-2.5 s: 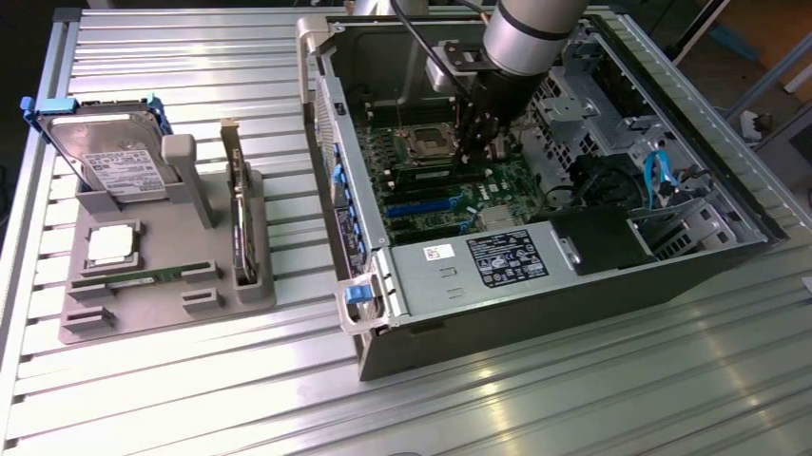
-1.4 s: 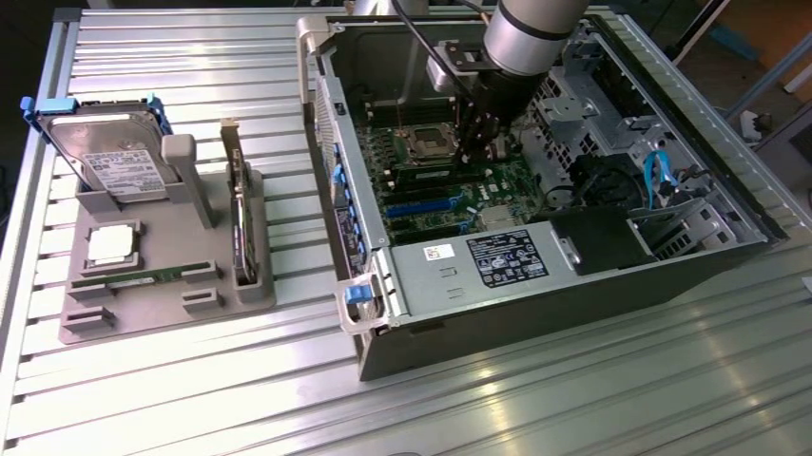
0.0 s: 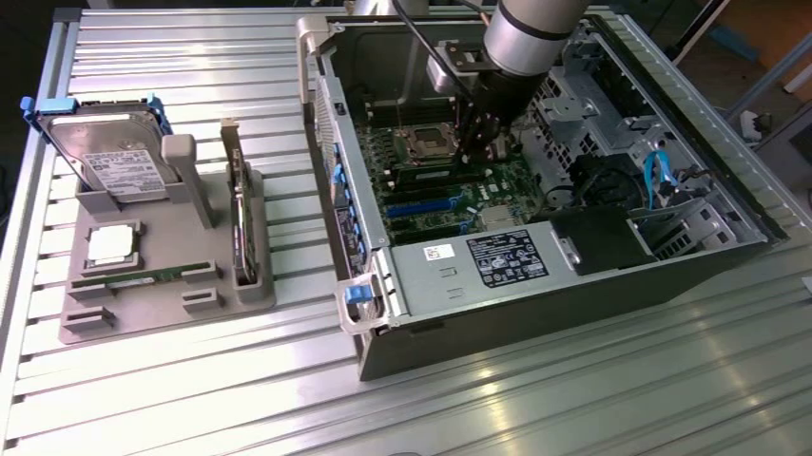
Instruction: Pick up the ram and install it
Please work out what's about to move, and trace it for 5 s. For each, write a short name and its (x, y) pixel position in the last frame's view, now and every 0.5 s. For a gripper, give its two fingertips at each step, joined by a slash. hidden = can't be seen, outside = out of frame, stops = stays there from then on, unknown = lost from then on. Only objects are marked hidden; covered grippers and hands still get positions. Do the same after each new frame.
gripper: (463, 157)/(463, 159) (462, 158)/(463, 159) (462, 158)/(463, 160) (462, 160)/(462, 161) (461, 160)/(462, 161) (461, 160)/(462, 161) (460, 157)/(463, 164) (459, 154)/(464, 167) (461, 150)/(466, 163) (466, 139)/(471, 153) (470, 130)/(475, 144)

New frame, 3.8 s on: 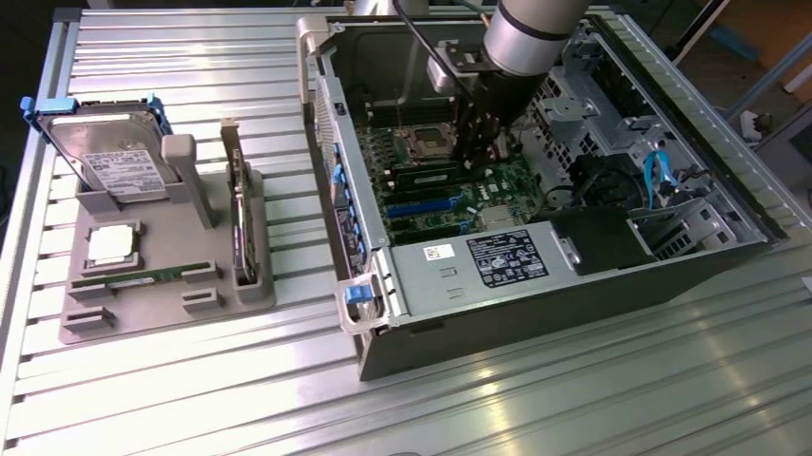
gripper: (460, 152)/(465, 166) (463, 144)/(469, 158) (468, 133)/(474, 147) (472, 126)/(477, 140) (475, 119)/(481, 133) (481, 110)/(487, 124) (485, 104)/(492, 118) (489, 99)/(496, 112) stops

